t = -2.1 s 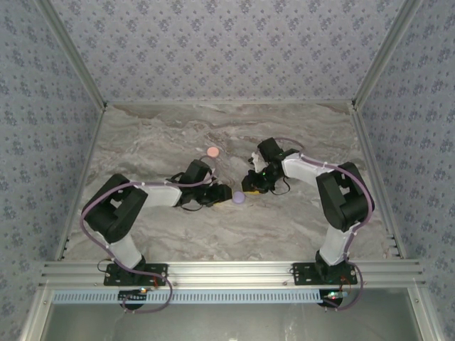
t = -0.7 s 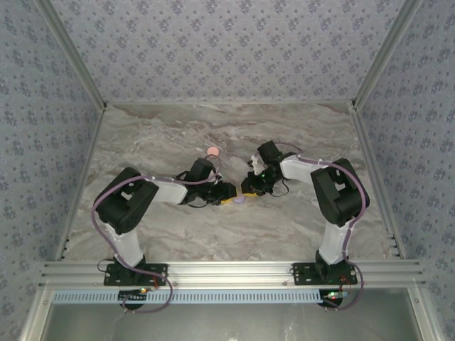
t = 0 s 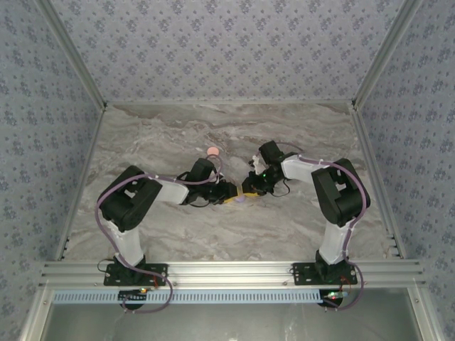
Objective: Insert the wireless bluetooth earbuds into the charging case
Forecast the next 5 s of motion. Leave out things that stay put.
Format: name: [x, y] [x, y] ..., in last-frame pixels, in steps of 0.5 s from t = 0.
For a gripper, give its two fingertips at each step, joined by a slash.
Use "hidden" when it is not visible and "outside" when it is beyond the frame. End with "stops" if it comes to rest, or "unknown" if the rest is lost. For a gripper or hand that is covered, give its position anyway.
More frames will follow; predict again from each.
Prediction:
purple round charging case: [240, 197] [231, 183] [229, 151] [230, 149] [230, 148] [229, 148] [229, 148] [229, 148] [228, 150] [229, 152] [229, 153]
robot's left gripper: [236, 197]/[239, 195] [227, 184]/[230, 182] [225, 150]/[228, 149] [226, 149]/[229, 149] [227, 147]/[229, 148] [227, 147]/[229, 148] [227, 147]/[229, 149] [228, 153]/[231, 155] stops
robot's right gripper: [242, 193]/[246, 194] [251, 172]/[257, 174] [246, 150]/[252, 152] [241, 142]/[247, 142] [234, 143]/[239, 141] [231, 145]/[234, 144] [231, 146]/[233, 146] [231, 146]/[232, 146] [229, 149]/[231, 148] [229, 152]/[232, 149] [234, 156]/[242, 151]

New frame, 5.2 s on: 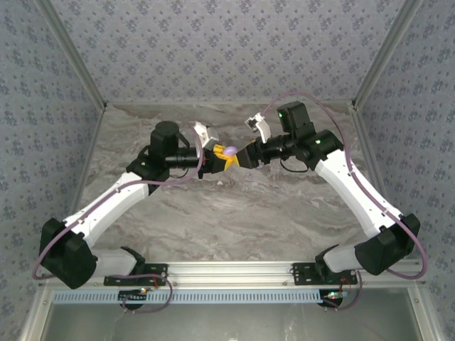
purple round charging case: [230, 154] [231, 156] [233, 161] [233, 166] [228, 168] stops
robot's left gripper: [232, 156]/[233, 160] [233, 158]/[234, 163] [235, 165]/[236, 169] [233, 170]/[235, 174] [229, 172]/[230, 176] stops
robot's right gripper: [233, 159]/[241, 153] [235, 161]/[244, 155] [239, 155]/[249, 150] [254, 142]/[266, 139] [260, 154]/[272, 154] [256, 170]/[264, 171] [254, 170]/[261, 171] [253, 164]/[261, 165] [253, 164]/[260, 165] stops

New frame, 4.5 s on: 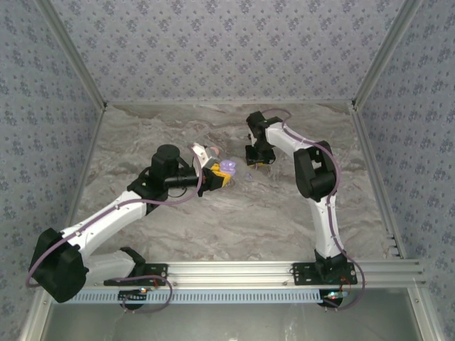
robot's right gripper: [252, 164]/[258, 164] [252, 165]/[258, 164] [251, 166]/[255, 164] [246, 167]/[255, 164] [248, 165]/[256, 165] [249, 165]/[256, 165] [251, 165]/[255, 165] [252, 166]/[257, 166] [253, 164]/[257, 164] [252, 160]/[256, 160] [248, 154]/[252, 154]

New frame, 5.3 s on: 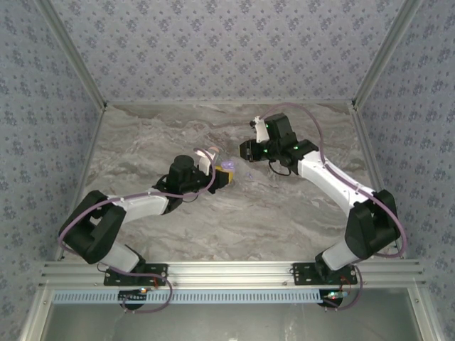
purple round charging case: [227, 168] [230, 165] [231, 161] [232, 158] [231, 157] [231, 156] [231, 156] [231, 158] [229, 161] [221, 163] [215, 164]
small purple earbud: hidden hidden hidden hidden hidden hidden hidden hidden [230, 162] [223, 163] [217, 164]
robot's left gripper: [229, 172]/[231, 174] [232, 168]/[234, 170] [234, 163]/[236, 165] [235, 162]/[237, 163] [235, 160]/[237, 161] [235, 158]/[237, 160] [235, 158]/[237, 159] [235, 161]/[237, 163] [233, 163]/[235, 165] [223, 165]/[225, 167] [215, 168]/[218, 171]
robot's right gripper: [240, 150]/[245, 150] [235, 149]/[239, 148] [233, 150]/[237, 149] [232, 151]/[236, 150] [232, 151]/[236, 150] [232, 151]/[236, 150] [231, 152]/[237, 150] [230, 151]/[239, 148] [237, 149]/[248, 146] [257, 158]/[267, 157] [250, 173]/[258, 171]

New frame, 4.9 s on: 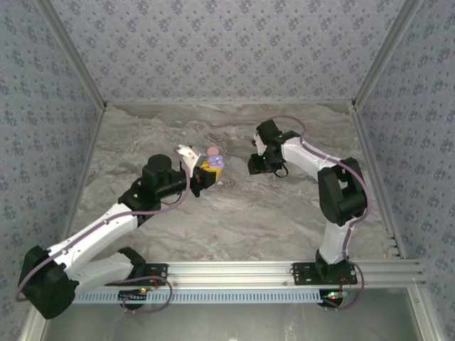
purple round charging case: [215, 164] [214, 166] [213, 167] [213, 167] [213, 167] [213, 167] [213, 167] [213, 167] [216, 170] [219, 174] [219, 174]
small purple earbud: [217, 163] [216, 166] [215, 167] [215, 167] [215, 167] [215, 167] [215, 167] [215, 167] [218, 170] [221, 174] [221, 174]
robot's left gripper: [216, 168]/[219, 170] [215, 170]/[217, 173] [214, 172]/[217, 174] [214, 172]/[217, 174] [214, 172]/[217, 174] [214, 172]/[217, 174] [214, 172]/[217, 174] [214, 172]/[217, 174] [216, 175]/[219, 177] [219, 180]/[222, 181] [222, 178]/[225, 180]
robot's right gripper: [252, 172]/[261, 171] [245, 173]/[253, 172] [244, 175]/[252, 173] [243, 173]/[251, 171] [244, 174]/[251, 172] [245, 174]/[251, 172] [246, 174]/[251, 172] [247, 175]/[252, 174] [249, 172]/[254, 171] [245, 167]/[250, 167] [242, 159]/[246, 159]

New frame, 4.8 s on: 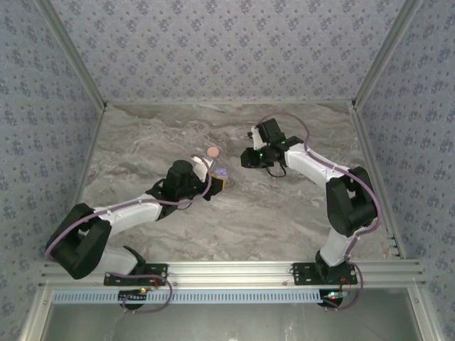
purple round charging case: [220, 175] [218, 172] [215, 168] [209, 167] [200, 169] [192, 171] [192, 171] [193, 172] stops
small purple earbud: [223, 175] [220, 172] [217, 168] [211, 166] [201, 169] [193, 171] [194, 171] [194, 172] stops
robot's left gripper: [221, 179]/[224, 181] [224, 179]/[227, 180] [224, 177]/[227, 178] [204, 169]/[207, 171] [193, 173]/[197, 175] [191, 173]/[195, 175] [191, 175]/[195, 176] [192, 175]/[196, 177] stops
robot's right gripper: [243, 162]/[248, 162] [239, 155]/[244, 155] [236, 154]/[241, 154] [228, 170]/[234, 170] [213, 176]/[219, 176] [211, 183]/[217, 181] [212, 189]/[217, 186] [223, 193]/[227, 190] [234, 189]/[238, 187] [236, 184]/[242, 180] [234, 188]/[244, 186]

